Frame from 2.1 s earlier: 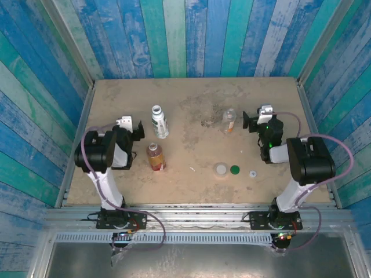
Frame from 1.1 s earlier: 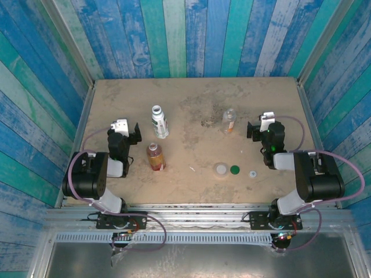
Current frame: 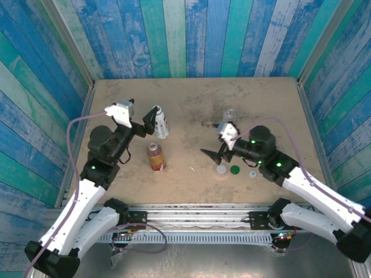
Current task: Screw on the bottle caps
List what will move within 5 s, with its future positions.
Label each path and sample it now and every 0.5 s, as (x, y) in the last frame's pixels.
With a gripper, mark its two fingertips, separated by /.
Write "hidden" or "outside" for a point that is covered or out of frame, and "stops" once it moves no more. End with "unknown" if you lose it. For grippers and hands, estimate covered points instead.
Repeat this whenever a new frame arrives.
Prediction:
amber bottle with red and gold label: (156, 158) (156, 158) (156, 158) (156, 158) (157, 159) (168, 156) (191, 148) (197, 147) (197, 148) (197, 150) (197, 151)
left gripper: (157, 107)/(133, 99) (156, 134)/(133, 121) (152, 140)/(128, 129) (152, 141)/(129, 130) (154, 142)/(132, 130) (160, 143)/(139, 130) (172, 142)/(154, 129) (189, 157)/(175, 141) (196, 158)/(184, 141) (200, 155)/(190, 139) (202, 155)/(193, 140)
right gripper: (200, 149)/(213, 125) (173, 160)/(178, 136) (159, 160)/(161, 137) (154, 160)/(156, 141) (153, 161)/(156, 144) (164, 158)/(168, 143) (187, 149)/(192, 135) (193, 148)/(198, 134) (193, 149)/(199, 134) (193, 150)/(198, 135) (208, 154)/(213, 140)

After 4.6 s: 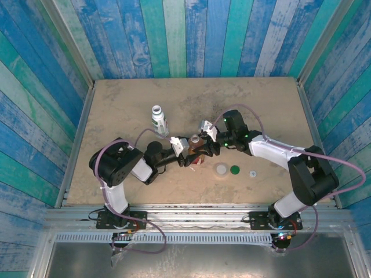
left gripper: (201, 154)/(191, 139) (202, 155)/(193, 141) (204, 156)/(195, 142) (205, 156)/(197, 144) stops
right gripper: (192, 151)/(198, 135) (212, 155)/(217, 141) (232, 160)/(235, 147) (248, 165)/(250, 152) (247, 169)/(250, 158) (247, 173)/(251, 163) (246, 175)/(250, 167) (246, 173)/(248, 166) (235, 155)/(236, 148) (217, 149)/(216, 143) (204, 145)/(201, 140)

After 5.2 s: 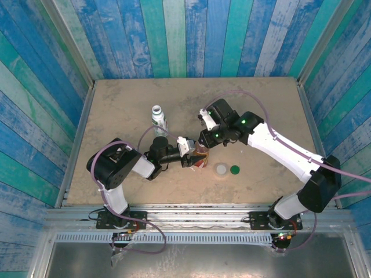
right gripper: (202, 145)/(199, 140) (201, 144)/(198, 138) (199, 147)/(197, 140) (201, 146)/(199, 140) (204, 144)/(201, 138) (205, 143)/(202, 137) (206, 141)/(204, 137) (208, 140)/(206, 136) (205, 140)/(203, 137) (206, 150)/(206, 143) (209, 159)/(212, 140)

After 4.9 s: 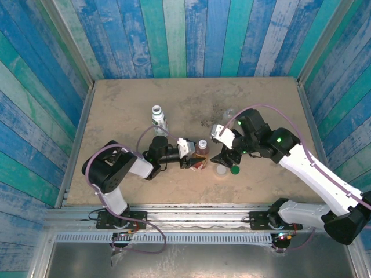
right gripper: (210, 160)/(213, 140) (206, 157)/(208, 142) (202, 154)/(204, 144) (200, 153)/(201, 145) (200, 154)/(201, 145) (201, 153)/(202, 145) (201, 152)/(202, 145) (199, 149)/(203, 143) (197, 149)/(204, 145) (205, 151)/(209, 141) (202, 153)/(204, 144)

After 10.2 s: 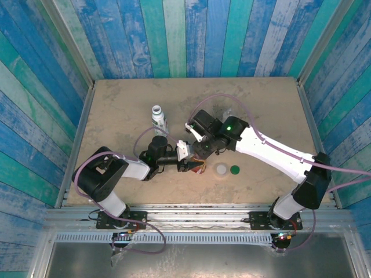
amber bottle with red and gold label: (199, 160) (199, 160) (199, 161) (199, 161) (199, 160) (199, 159) (200, 164) (200, 164) (200, 157) (199, 153) (198, 152)
small white bottle cap: hidden hidden hidden (201, 149) (199, 148) (198, 147) (199, 151) (199, 151) (199, 143) (200, 140) (201, 140)
left gripper: (204, 163)/(198, 149) (204, 164)/(198, 150) (204, 165)/(199, 151) (204, 166)/(199, 152) (204, 163)/(198, 150) (203, 162)/(197, 149) (204, 167)/(199, 153) (204, 167)/(199, 154) (205, 159)/(197, 147) (205, 155)/(196, 143) (204, 153)/(196, 142)
right gripper: (195, 150)/(203, 147) (196, 151)/(203, 146) (197, 152)/(202, 145) (199, 153)/(201, 145) (196, 151)/(202, 144) (196, 151)/(203, 142) (200, 155)/(204, 141) (195, 156)/(196, 146) (195, 146)/(198, 138) (197, 143)/(203, 134) (201, 143)/(210, 131)

